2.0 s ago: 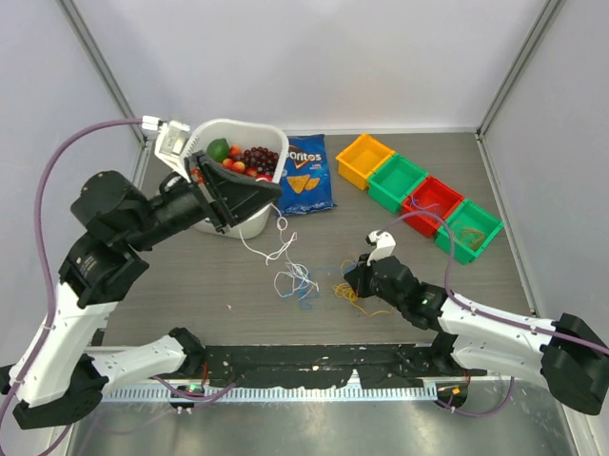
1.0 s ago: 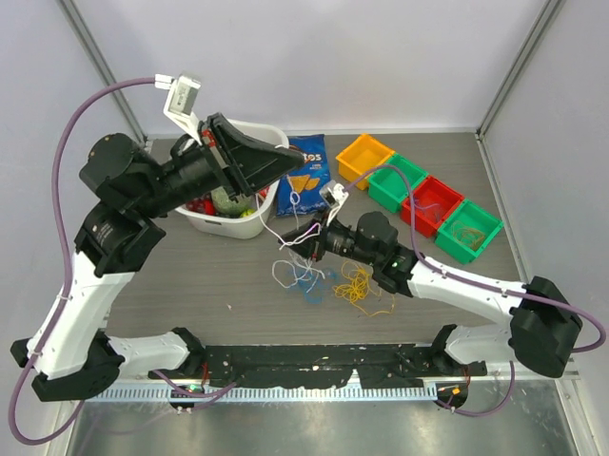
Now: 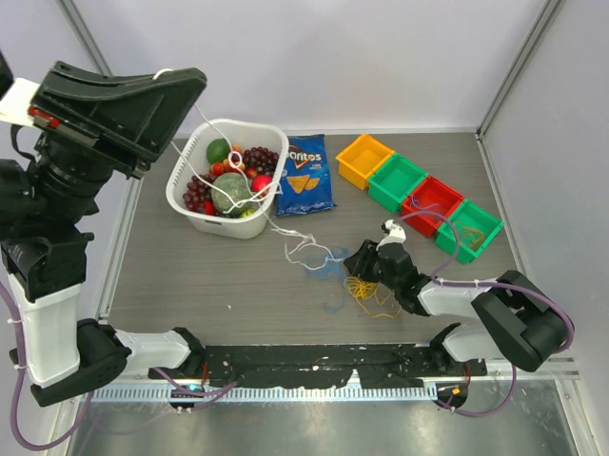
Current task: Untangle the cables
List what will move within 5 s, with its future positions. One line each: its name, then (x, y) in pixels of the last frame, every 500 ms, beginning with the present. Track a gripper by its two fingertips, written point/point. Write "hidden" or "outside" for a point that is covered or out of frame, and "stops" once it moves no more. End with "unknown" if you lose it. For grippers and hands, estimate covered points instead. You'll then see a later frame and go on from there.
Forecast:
long white cable: (240, 190) (222, 206) (254, 191) (249, 197) (259, 200) (260, 225) (199, 255) (162, 296) (214, 287) (240, 281) (237, 282)
short white cable: (306, 249) (238, 285) (281, 261) (256, 274) (280, 266) (315, 256) (376, 221) (443, 196) (392, 185) (358, 178) (353, 172)
blue cable: (324, 265) (316, 274) (314, 289) (312, 290) (312, 291) (316, 282) (325, 267) (325, 266) (333, 262) (334, 264) (331, 267)
blue cable: (329, 280) (322, 292) (321, 298) (320, 299) (320, 300) (323, 294) (332, 280) stops
robot's left gripper: (202, 72)/(202, 73) (211, 65)/(211, 65) (235, 72)/(235, 73) (242, 81)/(242, 82) (245, 83)/(245, 83) (206, 176)/(206, 176) (108, 238)/(109, 238) (136, 232)/(137, 232) (253, 247)/(254, 247) (302, 250)/(323, 255) (346, 247)/(352, 249)
robot's right gripper: (346, 262)/(357, 264) (324, 256)/(341, 251) (293, 258)/(301, 243) (287, 262)/(292, 244) (275, 269)/(277, 262) (327, 233)/(327, 233) (415, 194)/(415, 194) (455, 166)/(455, 166) (385, 95)/(385, 95) (356, 135)/(356, 135) (349, 138)/(349, 138)

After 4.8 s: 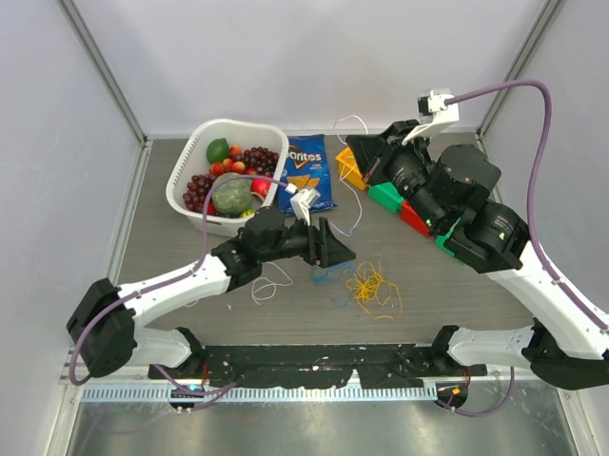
short white cable: (350, 176) (360, 164) (408, 124) (406, 147) (395, 174) (391, 183) stops
blue cable: (331, 268) (331, 265) (331, 263) (332, 262) (332, 261) (331, 263) (331, 256) (330, 246) (321, 212) (315, 176) (319, 178)
blue cable: (334, 280) (334, 279) (334, 278) (334, 278) (334, 278) (333, 280) (332, 277) (332, 276) (326, 264) (319, 260) (316, 260)
robot's left gripper: (341, 247)/(353, 252) (331, 253)/(332, 254) (317, 279)/(317, 278) (327, 279)/(327, 279) (332, 277)/(332, 277) (336, 266)/(336, 266) (339, 230)/(340, 230) (334, 211)/(335, 211) (325, 169)/(326, 169) (326, 125)/(326, 125) (326, 116)/(326, 116)
robot's right gripper: (349, 137)/(349, 137) (365, 130)/(365, 130) (424, 86)/(424, 86) (422, 104)/(422, 104) (409, 144)/(409, 144) (397, 164)/(397, 164) (394, 181)/(415, 188) (357, 221)/(377, 217) (311, 273)/(324, 260) (318, 259)/(322, 258) (329, 260)/(349, 249)

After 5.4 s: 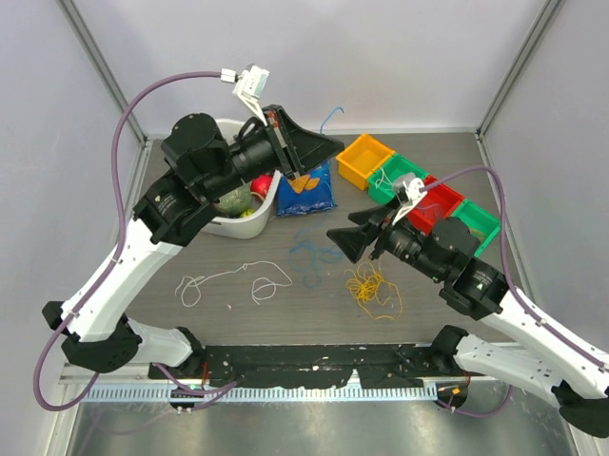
blue cable: (324, 190) (328, 190) (326, 194) (372, 205) (411, 184) (440, 173) (432, 190) (430, 200) stops
robot's left gripper: (342, 143)/(342, 144) (337, 146)/(338, 146) (311, 165)/(312, 165) (344, 219)/(346, 218) (323, 241)/(340, 237) (302, 246)/(322, 249) (299, 249)/(319, 251) (291, 254)/(312, 255) (288, 256)/(312, 257) (288, 257)/(313, 257) (297, 257)/(320, 256)
robot's right gripper: (329, 231)/(348, 215) (318, 216)/(330, 206) (339, 203)/(339, 203) (386, 166)/(386, 166) (443, 128)/(443, 128) (472, 130)/(472, 130) (460, 182)/(460, 182) (448, 203)/(448, 203) (436, 203)/(445, 206) (427, 203)/(450, 211) (346, 236)/(366, 234)

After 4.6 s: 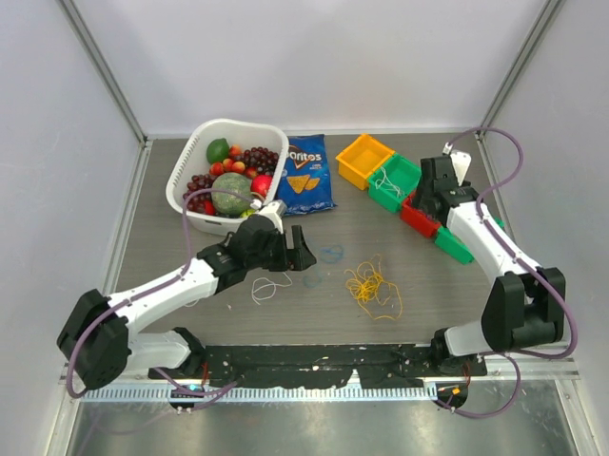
blue cable: (318, 261) (318, 261) (314, 253) (296, 252) (295, 252) (300, 253) (301, 249) stops
robot's left gripper: (290, 259)/(314, 259) (302, 256)/(318, 255) (304, 237)/(305, 237) (297, 235)/(297, 236) (298, 237)/(298, 238) (297, 235)/(297, 235) (296, 232)/(297, 233) (297, 230)/(298, 230) (298, 229)/(298, 229) (298, 229)/(299, 229) (302, 223)/(302, 223)
robot's right gripper: (423, 204)/(446, 212) (342, 251)/(361, 249) (340, 250)/(361, 246) (307, 250)/(320, 238) (306, 250)/(316, 237) (295, 254)/(302, 242) (309, 244)/(322, 234) (303, 248)/(311, 237) (307, 252)/(313, 239) (301, 251)/(306, 242) (303, 242)/(303, 242)

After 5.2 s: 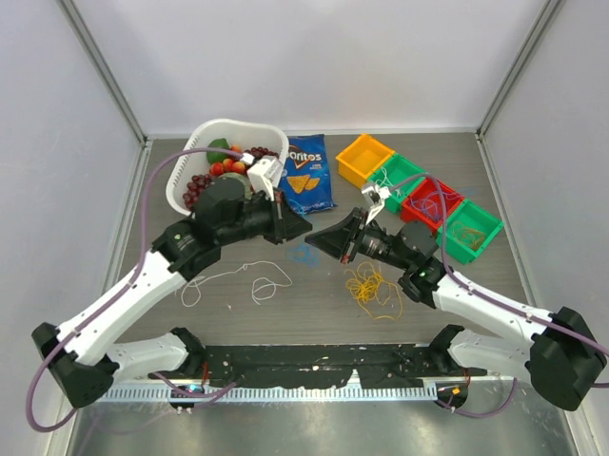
long white cable: (237, 282) (237, 282) (237, 282) (237, 282) (237, 282) (237, 282) (241, 283) (251, 285) (275, 279) (249, 278) (244, 285)
blue cable: (304, 243) (313, 236) (344, 213) (393, 207) (425, 204) stops
robot's left gripper: (310, 225)/(311, 225) (302, 218)/(324, 222) (274, 214)/(305, 218) (246, 231)/(276, 235) (260, 250)/(287, 254) (253, 252)/(281, 252) (248, 272)/(274, 265) (262, 294)/(280, 291) (329, 265)/(329, 265) (266, 260)/(267, 260) (251, 279)/(259, 275)
robot's right gripper: (306, 237)/(306, 237) (319, 228)/(319, 228) (350, 208)/(350, 208) (420, 190)/(420, 190) (445, 199)/(445, 199) (441, 195)/(444, 197) (394, 196)/(415, 202) (318, 262)/(334, 258) (343, 246)/(364, 243) (317, 263)/(336, 259) (283, 276)/(301, 270)

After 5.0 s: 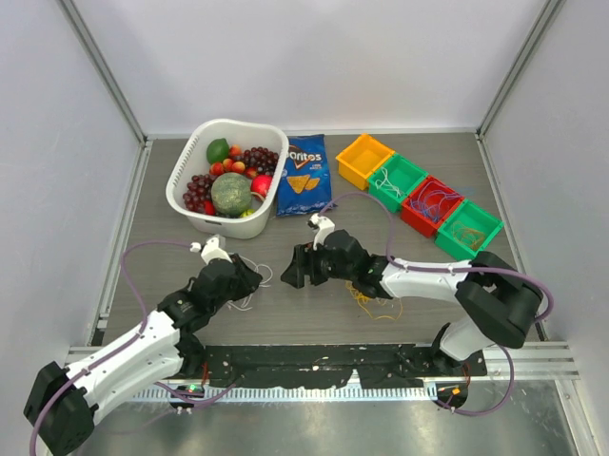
long white cable: (244, 285) (243, 286) (241, 287) (240, 288) (288, 260) (361, 210) (390, 170) (416, 131) (440, 112) (427, 129) (421, 136)
robot's left gripper: (251, 279)/(259, 275) (233, 270)/(258, 258) (214, 259)/(241, 249) (210, 257)/(238, 249) (204, 250)/(234, 244) (206, 247)/(237, 242) (206, 246)/(237, 242) (208, 246)/(240, 243) (210, 245)/(241, 244) stops
robot's right gripper: (283, 276)/(301, 270) (273, 261)/(291, 258) (247, 275)/(264, 283) (249, 277)/(251, 278) (304, 249)/(304, 249) (394, 172)/(394, 172) (427, 118)/(427, 118) (470, 53)/(470, 53) (475, 41)/(475, 41) (455, 74)/(455, 74) (436, 93)/(436, 93)

